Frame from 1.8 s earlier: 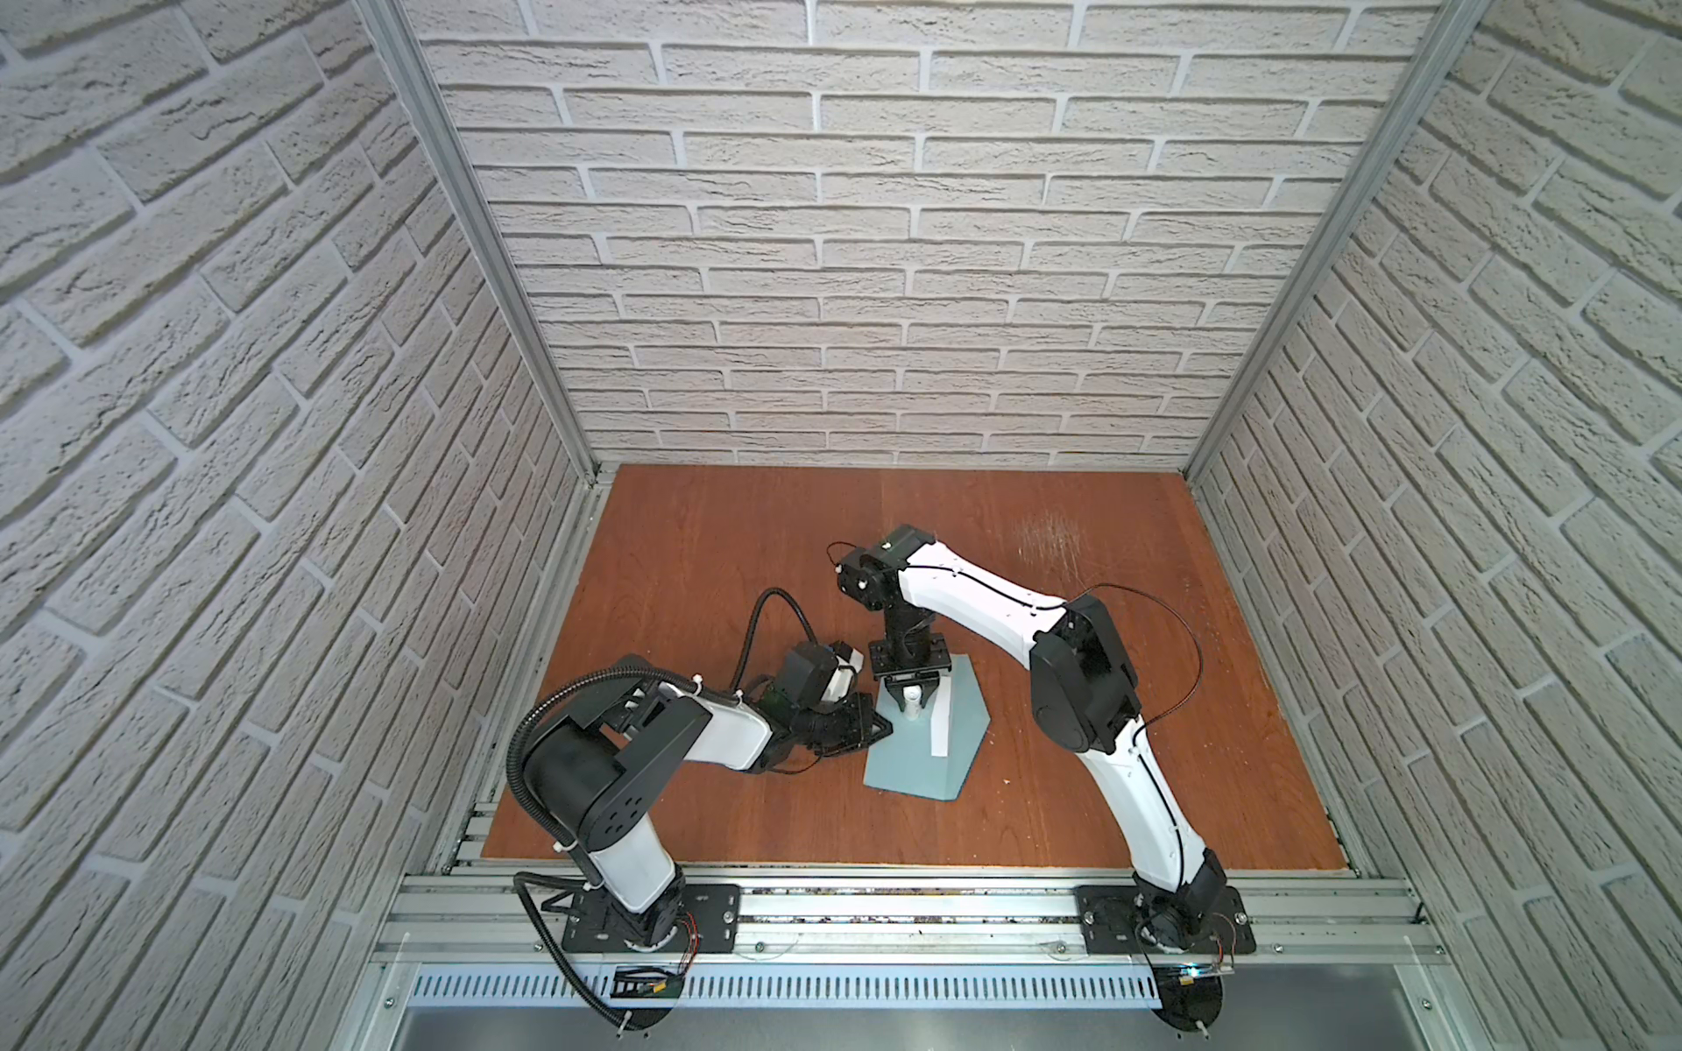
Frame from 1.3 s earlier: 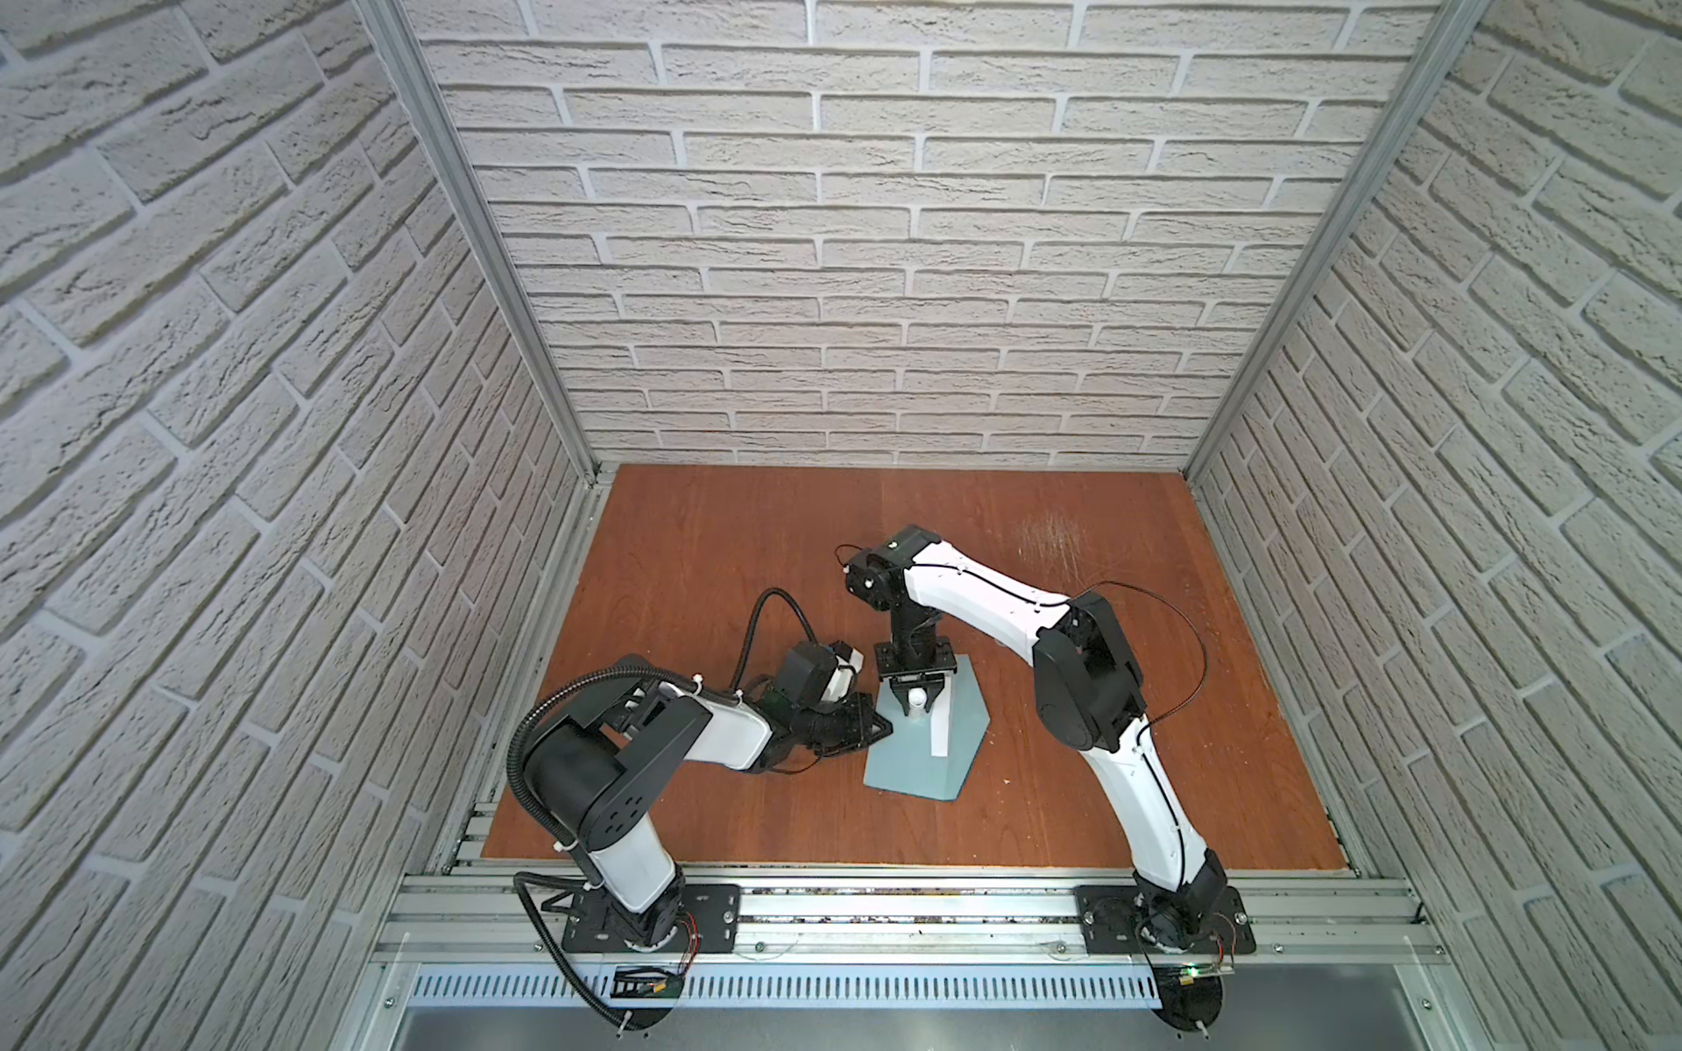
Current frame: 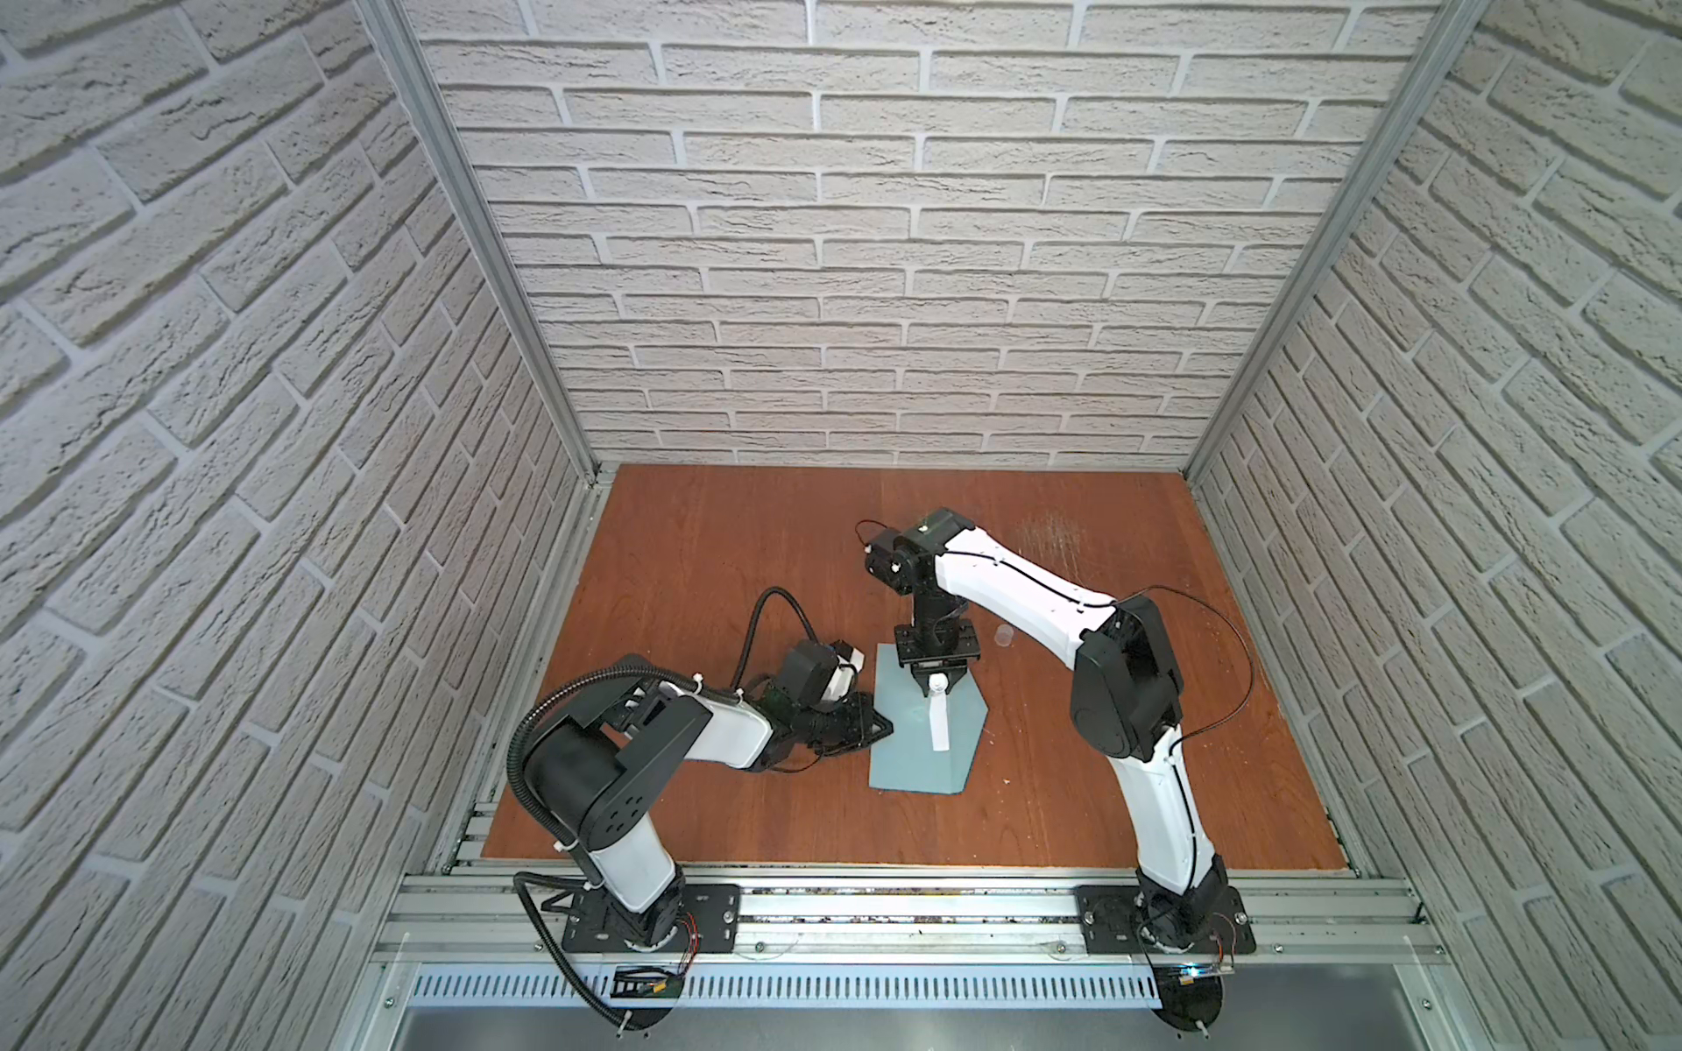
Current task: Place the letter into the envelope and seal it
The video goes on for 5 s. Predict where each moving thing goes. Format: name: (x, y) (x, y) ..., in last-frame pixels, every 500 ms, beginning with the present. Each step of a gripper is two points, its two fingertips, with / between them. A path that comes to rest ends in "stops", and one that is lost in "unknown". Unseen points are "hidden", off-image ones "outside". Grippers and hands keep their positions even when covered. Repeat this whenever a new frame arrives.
white glue stick: (938, 681) (917, 694) (917, 694) (920, 694) (917, 691) (917, 678) (911, 684) (910, 689) (923, 692) (934, 681) (968, 659)
right gripper: (928, 694)/(949, 694) (907, 709)/(930, 707) (909, 712)/(933, 707) (912, 709)/(933, 704) (912, 707)/(933, 702) (909, 691)/(930, 686) (904, 700)/(926, 695) (902, 708)/(925, 703) (915, 710)/(936, 705) (925, 696)/(946, 691) (958, 669)/(979, 664)

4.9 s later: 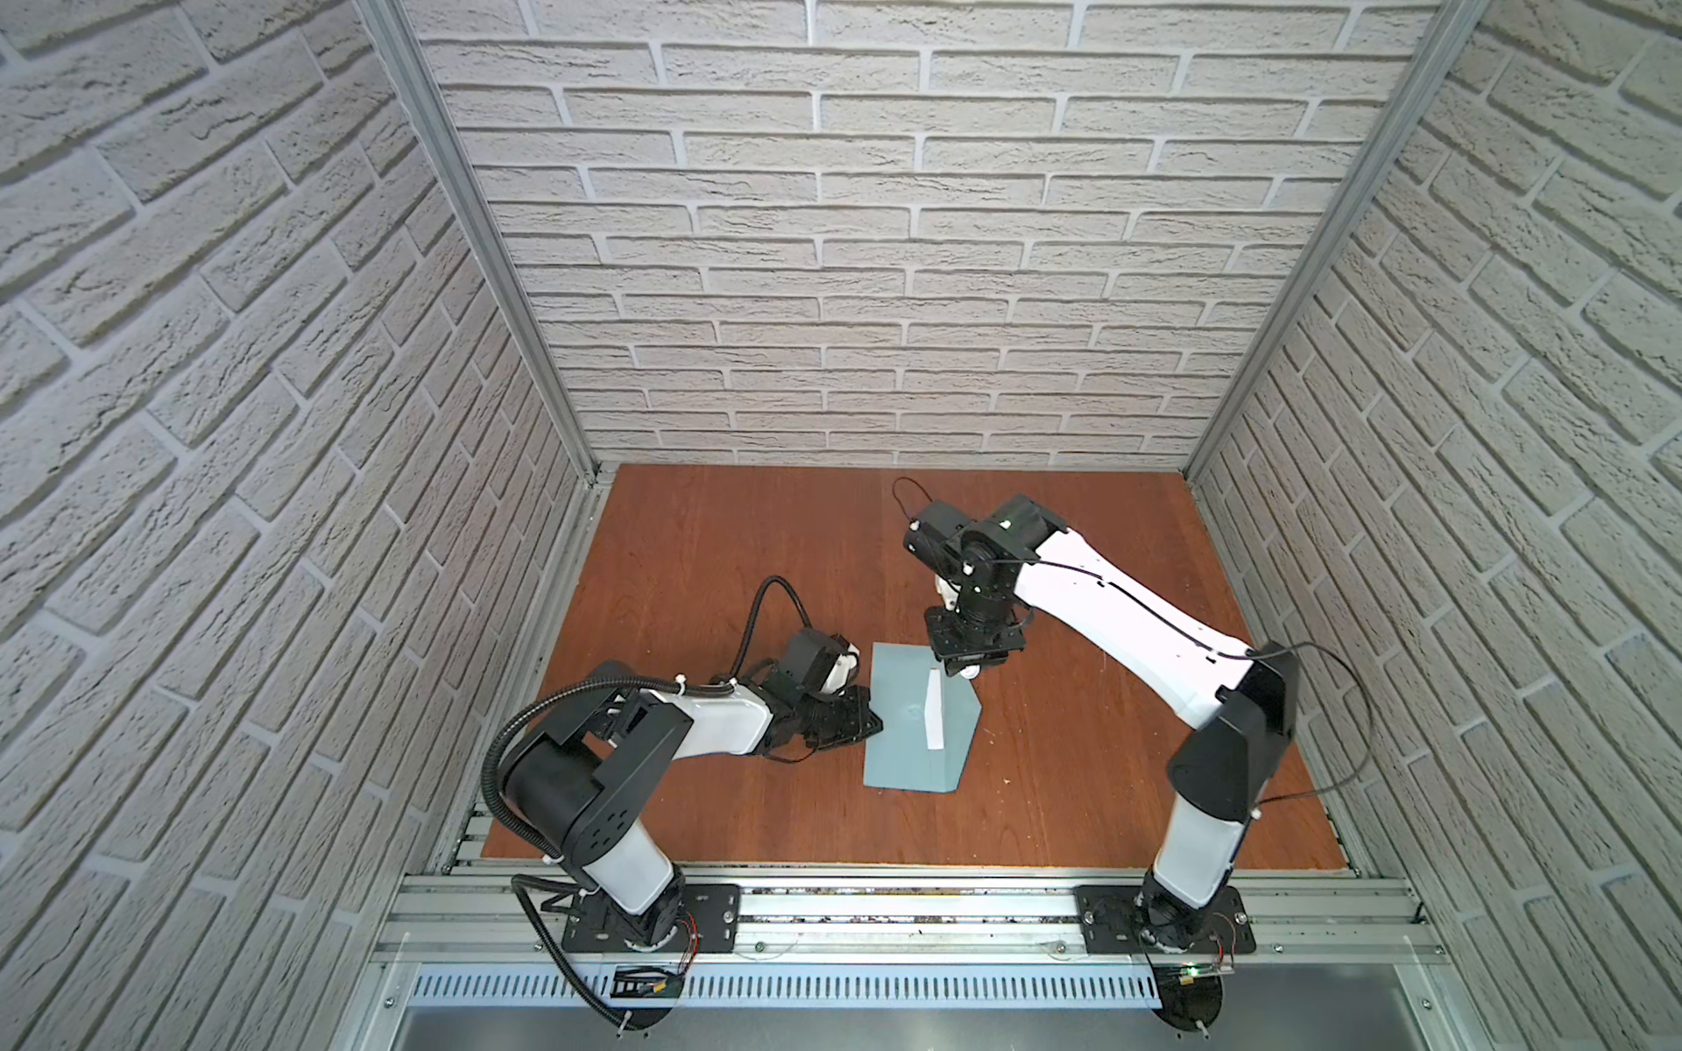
white glue stick: (967, 662) (972, 646) (968, 607) (962, 600) (953, 605) (942, 614) (896, 635) (859, 661) (859, 706) (857, 728) (864, 734)
left gripper: (883, 728)/(880, 720) (888, 647)/(890, 637) (925, 631)/(932, 616) (948, 614)/(956, 596) (962, 601)/(970, 580) (953, 600)/(961, 582) (908, 615)/(915, 602) (874, 639)/(879, 629) (883, 690)/(886, 682) (883, 712)/(884, 705) (890, 718)/(890, 710)
right gripper: (957, 673)/(978, 667) (964, 656)/(982, 649) (958, 620)/(978, 612) (951, 613)/(973, 605) (946, 621)/(967, 610) (951, 625)/(972, 615) (976, 638)/(997, 631) (997, 660)/(1015, 651) (1000, 710)/(1003, 684) (983, 713)/(984, 689) (955, 709)/(958, 691)

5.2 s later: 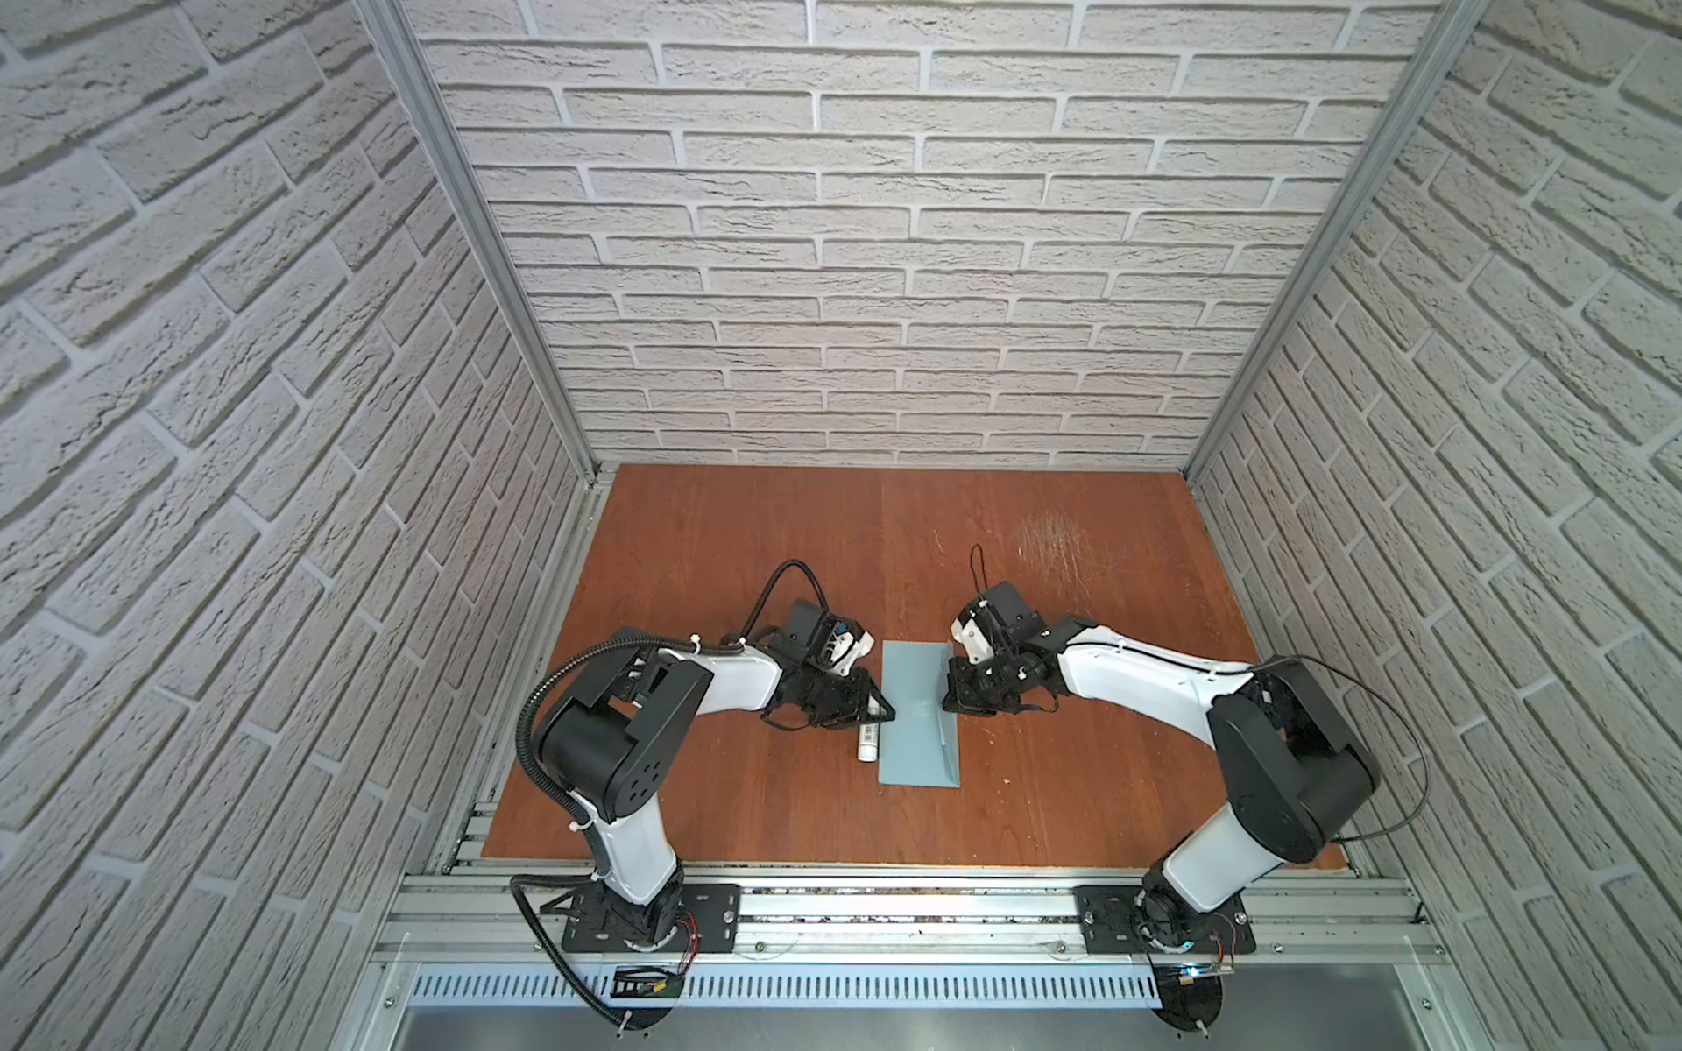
right gripper: (943, 707)/(949, 691) (929, 704)/(935, 695) (920, 707)/(928, 702) (909, 709)/(919, 707) (904, 709)/(914, 707) (901, 707)/(911, 707) (897, 707)/(908, 707) (893, 707)/(904, 707) (888, 707)/(898, 707) (879, 705)/(889, 705) (874, 705)/(884, 705)

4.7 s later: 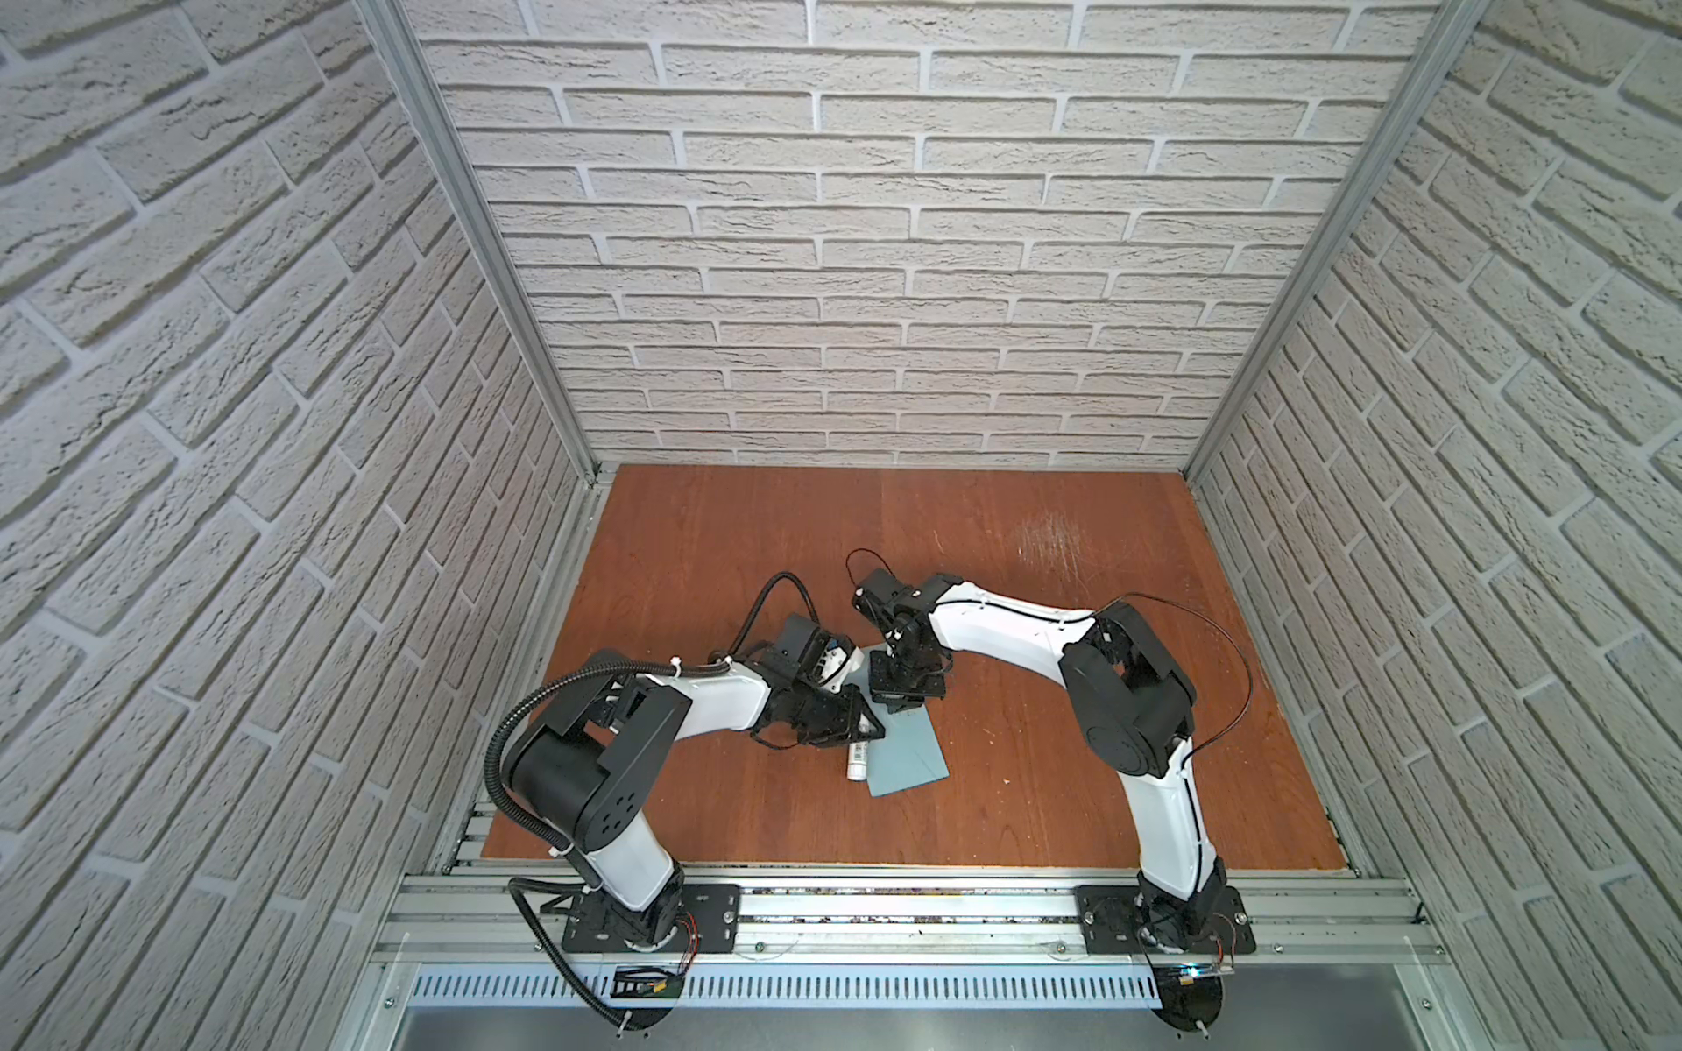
right gripper: (875, 704)/(886, 704) (873, 707)/(883, 707) (867, 707)/(878, 707) (865, 707)/(875, 707) (865, 707)/(875, 707) (865, 707)/(875, 707) (865, 707)/(875, 707) (877, 713)/(888, 713) (909, 691)/(920, 691) (896, 702)/(907, 702) (878, 707)/(888, 707)

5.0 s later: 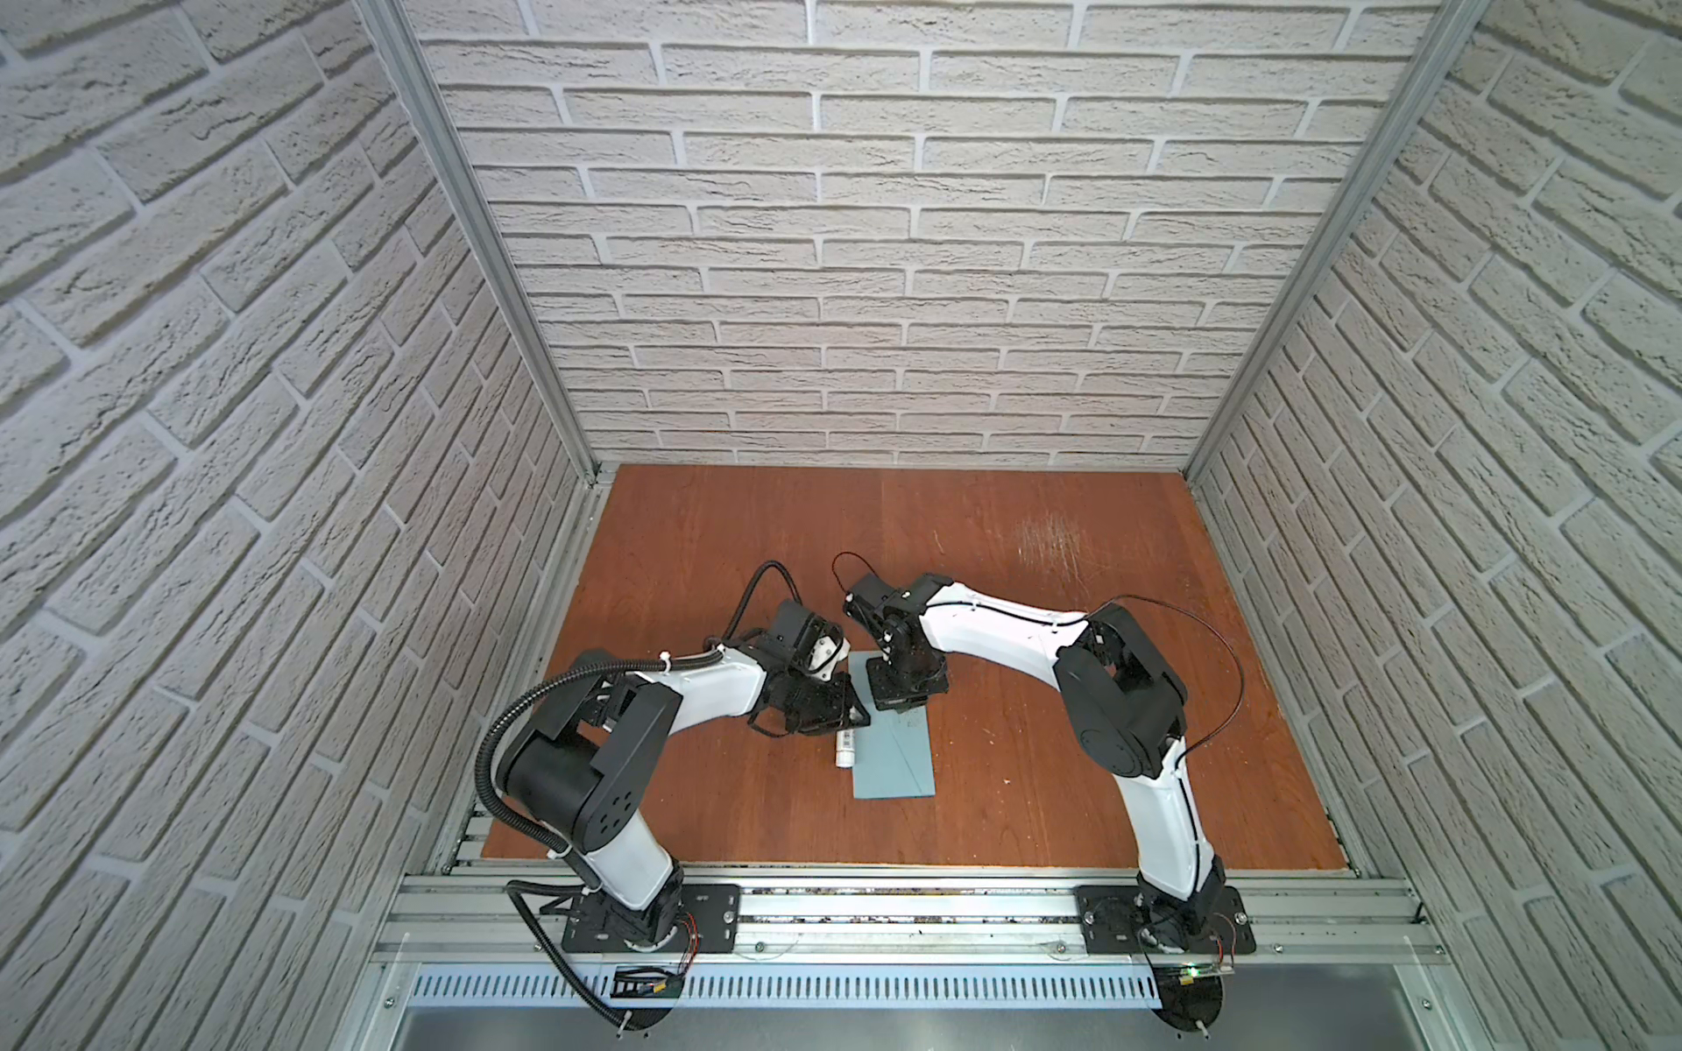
white glue stick: (846, 738) (849, 736) (849, 738) (847, 738) (845, 738) (840, 735) (841, 728) (862, 687) (898, 641) (922, 607) (936, 591)
left gripper: (870, 723)/(870, 715) (875, 721)/(875, 713) (875, 723)/(875, 715) (871, 723)/(871, 715) (870, 723)/(870, 715) (866, 719)/(866, 711) (867, 709)/(867, 702) (886, 671)/(889, 662) (922, 629)/(926, 617) (947, 596)/(951, 583) (964, 581)/(967, 570)
right gripper: (878, 707)/(888, 707) (874, 705)/(885, 705) (873, 707)/(883, 707) (873, 707)/(883, 707) (873, 707)/(883, 707) (873, 703)/(883, 703) (904, 665)/(915, 665) (937, 672)/(950, 652) (928, 686)/(951, 657) (924, 665)/(953, 636) (925, 628)/(957, 604)

